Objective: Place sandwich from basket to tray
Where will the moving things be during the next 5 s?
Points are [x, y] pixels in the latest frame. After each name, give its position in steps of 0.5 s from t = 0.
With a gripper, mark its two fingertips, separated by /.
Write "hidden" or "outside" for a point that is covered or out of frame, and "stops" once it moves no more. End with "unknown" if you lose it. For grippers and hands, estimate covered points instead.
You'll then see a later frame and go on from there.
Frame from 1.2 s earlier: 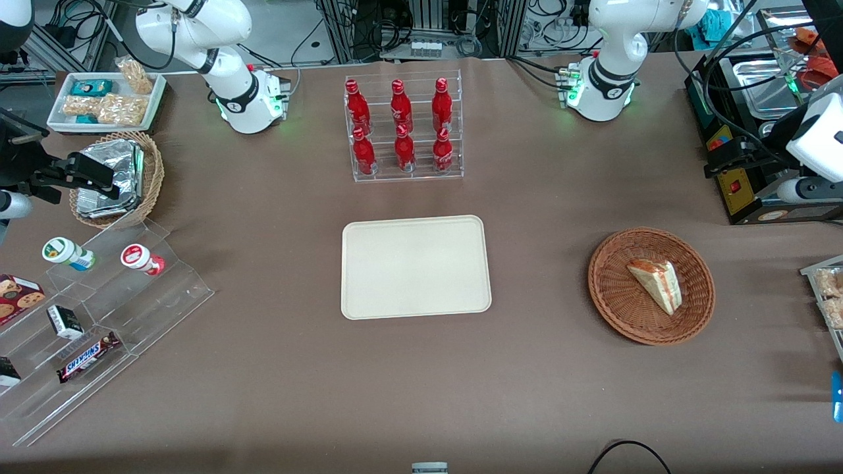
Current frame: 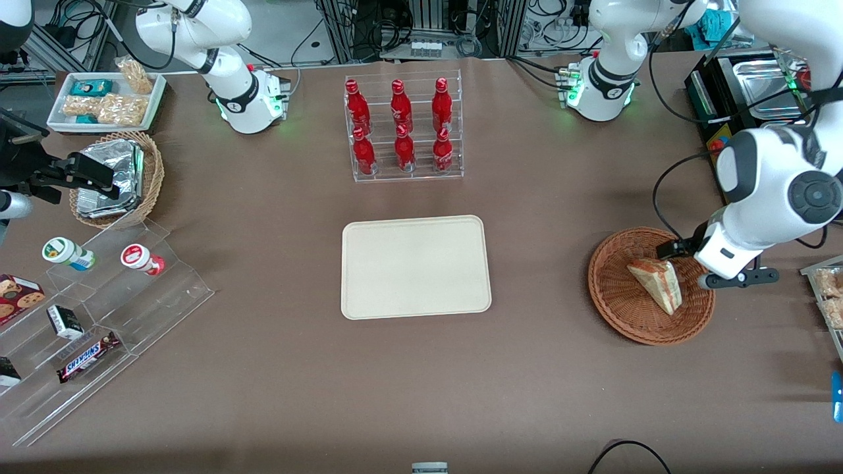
wedge sandwich: [657, 283] [657, 283] [658, 282] [643, 273] [580, 263] [494, 268] [423, 272] [416, 271] stops
gripper: [663, 258]/[703, 252] [658, 279]/[684, 256] [647, 285]/[666, 265] [658, 263]/[666, 256] [575, 247]/[582, 246] [467, 252]/[472, 252] [419, 257]/[425, 257] [411, 259]/[422, 258] [421, 252]/[457, 244] [505, 263]/[544, 252] [596, 228]/[641, 225]

